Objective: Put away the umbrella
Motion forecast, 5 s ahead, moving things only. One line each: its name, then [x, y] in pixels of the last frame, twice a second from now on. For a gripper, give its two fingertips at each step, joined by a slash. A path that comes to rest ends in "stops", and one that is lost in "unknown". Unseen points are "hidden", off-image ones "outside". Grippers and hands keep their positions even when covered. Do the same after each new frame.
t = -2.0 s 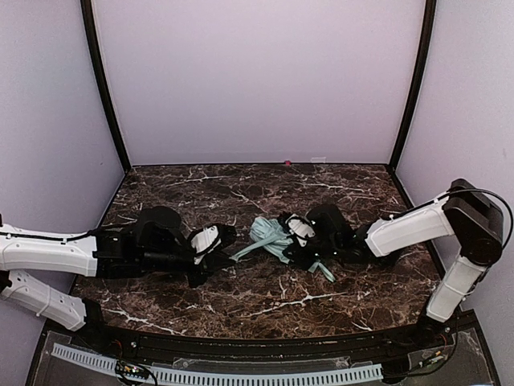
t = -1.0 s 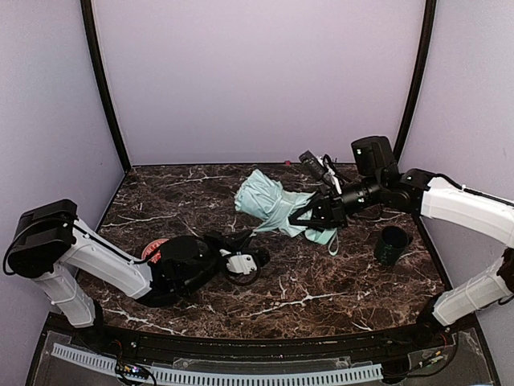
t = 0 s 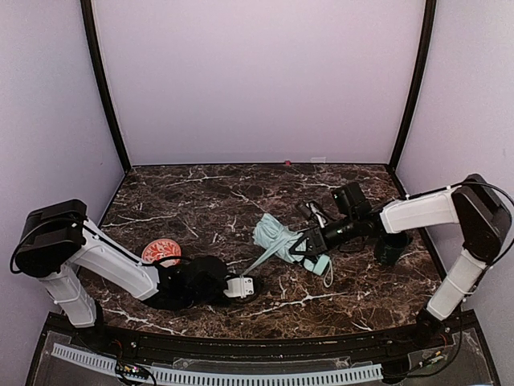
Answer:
mint green folding umbrella: [290, 244] [297, 245] [293, 249] [293, 251] [293, 251] [288, 244] [297, 234] [295, 238] [293, 240] [290, 247] [288, 253]
robot's left gripper: [238, 275]/[238, 275] [242, 274]/[242, 274] [244, 273]/[244, 273] [244, 273]/[244, 273] [244, 273]/[244, 273] [243, 277]/[243, 277] [252, 263]/[252, 263] [257, 282]/[257, 282] [261, 280]/[261, 280] stops
robot's right gripper: [292, 250]/[294, 250] [299, 250]/[305, 251] [308, 242]/[320, 242] [297, 262]/[310, 229] [296, 273]/[302, 238] [286, 256]/[289, 246] [294, 234]/[297, 230] [294, 242]/[296, 240] [290, 244]/[301, 237] [289, 239]/[306, 220] [275, 261]/[289, 235]

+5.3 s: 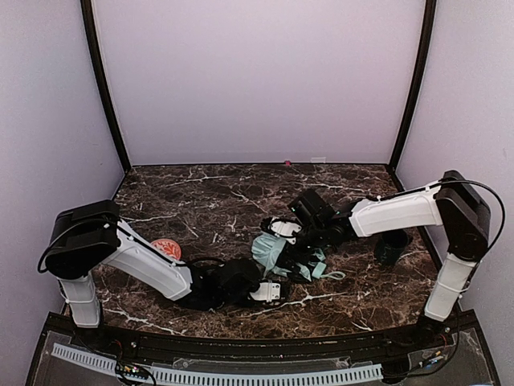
mint green folding umbrella: [286, 257] [285, 255] [283, 259] [281, 265] [277, 265] [279, 250] [287, 228] [289, 210] [285, 239] [281, 262] [283, 262]
robot's left gripper: [259, 279]/[259, 279] [251, 287]/[251, 287] [248, 290]/[248, 291] [235, 298]/[235, 298] [235, 299]/[235, 299] [238, 292]/[238, 292] [248, 268]/[248, 268] [254, 259]/[254, 259] [257, 247]/[257, 247] [261, 240]/[261, 241] [243, 277]/[243, 278]
robot's right gripper: [277, 266]/[290, 239] [279, 261]/[292, 239] [279, 263]/[289, 241] [280, 241]/[294, 213] [281, 291]/[290, 260] [281, 255]/[284, 251] [298, 233]/[301, 232] [298, 215]/[298, 213] [297, 257]/[296, 254] [296, 266]/[294, 262] [288, 269]/[288, 267]

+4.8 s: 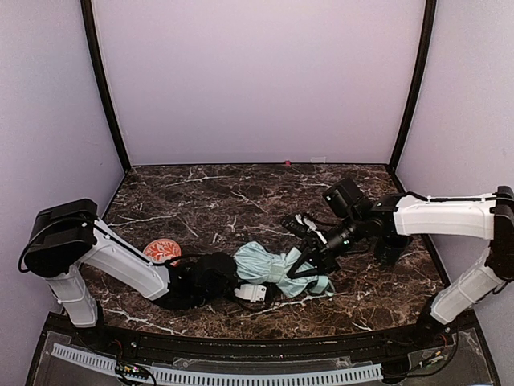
mint green folding umbrella: [279, 269] [288, 249] [291, 247] [289, 257] stops
robot's left gripper: [251, 267]/[251, 267] [251, 285]/[251, 285] [254, 286]/[254, 286] [255, 284]/[255, 284] [255, 284]/[255, 284] [255, 284]/[255, 284] [255, 283]/[255, 284] [248, 281]/[248, 282] [246, 265]/[246, 265] [256, 298]/[256, 298] [255, 305]/[255, 306]
robot's right gripper: [289, 275]/[288, 272] [297, 250]/[299, 250] [301, 245]/[307, 245] [295, 238]/[303, 230] [291, 255]/[297, 239] [308, 275]/[320, 270] [279, 267]/[279, 267] [283, 245]/[283, 245] [277, 259]/[277, 259] [282, 246]/[282, 246] [290, 239]/[294, 239]

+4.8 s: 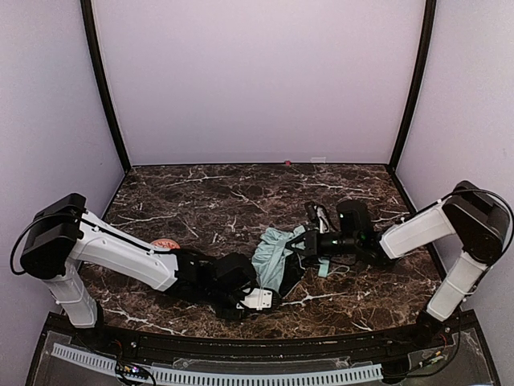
mint green folding umbrella: [285, 258] [287, 257] [288, 264] [289, 265] [288, 258] [288, 243] [288, 245] [288, 251] [287, 259] [285, 262] [284, 257]
robot's left gripper: [251, 306]/[251, 306] [255, 306]/[255, 306] [254, 306]/[254, 306] [246, 302]/[246, 305] [235, 283]/[237, 300] [250, 265]/[255, 283] [260, 273]/[262, 280] [259, 280]/[259, 280] [247, 289]/[247, 289] [245, 285]/[245, 285] [242, 291]/[242, 291]
robot's right gripper: [287, 245]/[289, 246] [287, 215]/[298, 211] [273, 267]/[287, 243] [275, 271]/[282, 257] [280, 260]/[286, 249] [280, 227]/[281, 226] [281, 230]/[281, 229] [277, 240]/[285, 227] [271, 244]/[285, 219] [280, 276]/[294, 247] [280, 262]/[293, 245]

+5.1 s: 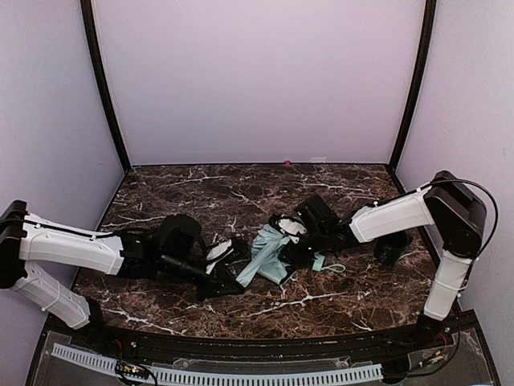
mint green folding umbrella: [284, 254] [286, 245] [286, 200] [285, 225] [281, 271] [279, 283] [281, 275] [283, 268] [289, 270] [293, 277] [293, 283]
robot's left gripper: [244, 290]/[244, 291] [242, 298]/[242, 298] [253, 290]/[253, 290] [261, 241]/[261, 241] [271, 205]/[271, 206] [265, 237]/[265, 238] [275, 275]/[275, 275] [275, 282]/[275, 282] [280, 287]/[280, 287] [280, 297]/[280, 297] [280, 297]/[280, 298]
robot's right gripper: [281, 258]/[291, 245] [287, 242]/[289, 241] [291, 195]/[292, 195] [299, 236]/[299, 236] [283, 289]/[283, 288] [280, 276]/[280, 275] [281, 279]/[281, 279] [279, 272]/[282, 271] [285, 276]/[290, 274] [295, 262]/[302, 260] [281, 281]/[295, 272]

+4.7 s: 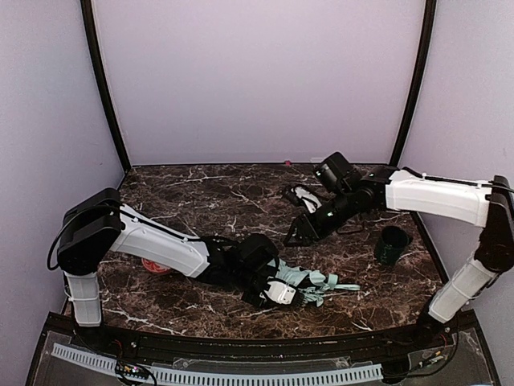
mint green folding umbrella: [294, 282] [291, 284] [289, 283] [291, 282] [290, 282] [289, 281] [290, 278] [290, 277] [288, 279] [288, 267] [287, 239]
robot's left gripper: [280, 297]/[280, 297] [279, 298]/[279, 298] [265, 290]/[265, 290] [254, 276]/[254, 300] [255, 266]/[263, 283] [263, 297]/[269, 304] [259, 303]/[259, 303] [258, 304]/[258, 304] [258, 304]/[258, 304] [256, 299]/[256, 299] [272, 259]/[272, 259]
robot's right gripper: [285, 246]/[295, 240] [279, 279]/[290, 272] [278, 273]/[281, 271] [282, 273]/[284, 272] [281, 273]/[283, 271] [281, 268]/[283, 266] [278, 270]/[285, 263] [273, 262]/[284, 248] [280, 300]/[298, 271] [289, 278]/[292, 275] [285, 232]/[286, 230]

